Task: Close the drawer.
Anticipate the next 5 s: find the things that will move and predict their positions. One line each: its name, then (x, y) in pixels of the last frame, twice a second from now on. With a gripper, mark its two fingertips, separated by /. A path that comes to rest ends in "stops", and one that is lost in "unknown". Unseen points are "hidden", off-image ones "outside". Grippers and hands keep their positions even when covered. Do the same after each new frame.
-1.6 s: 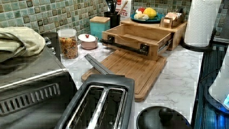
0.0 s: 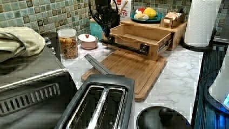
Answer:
wooden drawer with black handle: (138, 40) (138, 40) (138, 40) (138, 40) (141, 38) (147, 35) (153, 31) stops
black robot gripper: (106, 37)/(108, 37) (110, 49)/(112, 49) (117, 55)/(119, 55) (120, 55)/(122, 55) (122, 51)/(125, 51) (130, 45)/(132, 45) (140, 40)/(141, 40) (141, 39)/(143, 39) stops

